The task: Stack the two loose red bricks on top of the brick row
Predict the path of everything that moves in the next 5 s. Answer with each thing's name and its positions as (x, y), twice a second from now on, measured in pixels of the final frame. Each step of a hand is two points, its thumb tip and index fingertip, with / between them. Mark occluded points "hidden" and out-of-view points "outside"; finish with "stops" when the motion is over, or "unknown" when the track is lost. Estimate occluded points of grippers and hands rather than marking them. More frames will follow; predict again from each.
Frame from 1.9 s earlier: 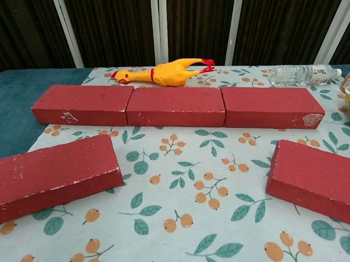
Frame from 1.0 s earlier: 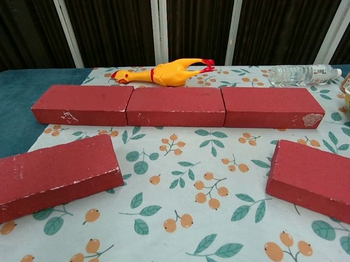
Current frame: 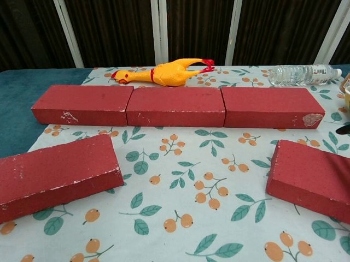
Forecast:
red brick: (338, 182) (337, 181) (339, 177) (340, 176) (335, 151) (297, 86) (245, 73) (218, 77) (216, 85) (220, 86) (223, 88)
right robot hand: (349, 200)/(336, 132) (341, 207)/(324, 137) (338, 205)/(324, 140) (337, 207)/(322, 142) (335, 182)/(320, 119) (303, 111)/(282, 55) (244, 91)/(228, 50) (216, 92)/(201, 58) (215, 101)/(198, 67) (219, 102)/(202, 68) (221, 103)/(204, 69)

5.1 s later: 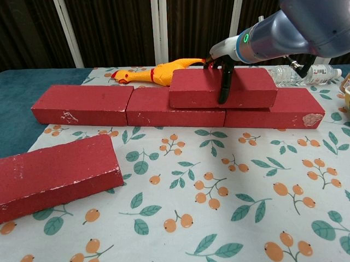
right robot hand: (221, 103)/(205, 69) (221, 106)/(205, 72) (222, 106)/(206, 72) (223, 106)/(207, 72) (225, 105)/(207, 69) (235, 85)/(215, 45) (296, 72)/(276, 22) (349, 74)/(335, 24) outside outside outside
left robot hand: outside outside outside outside outside outside outside outside outside (15, 191)/(44, 121) (43, 195)/(66, 131)

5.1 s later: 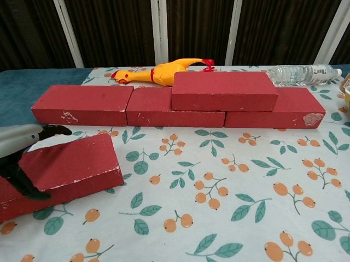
red brick: (43, 179) (43, 179) (42, 178) (43, 167) (45, 146) (60, 85) (88, 62) (107, 63) (106, 72) (111, 81) (117, 84)
left robot hand: (50, 196)/(71, 133) (55, 199)/(76, 136) (54, 198)/(73, 136) (55, 188)/(73, 127) (57, 167)/(78, 110) (62, 105)/(89, 49) (89, 77)/(116, 34) (106, 76)/(133, 38) (105, 84)/(130, 47) (109, 94)/(135, 58) (115, 97)/(142, 63)

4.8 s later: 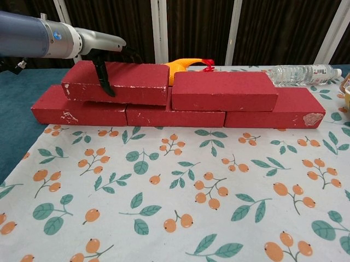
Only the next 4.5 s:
red brick: (115, 83) (119, 86) (122, 87) (125, 88) stops
left robot hand: (114, 96)/(141, 61) (118, 99)/(144, 65) (121, 100)/(147, 67) (124, 101)/(149, 68) (124, 102)/(149, 70) (123, 103)/(148, 70) (122, 103)/(148, 69) (120, 101)/(147, 67) (112, 82)/(138, 36) outside

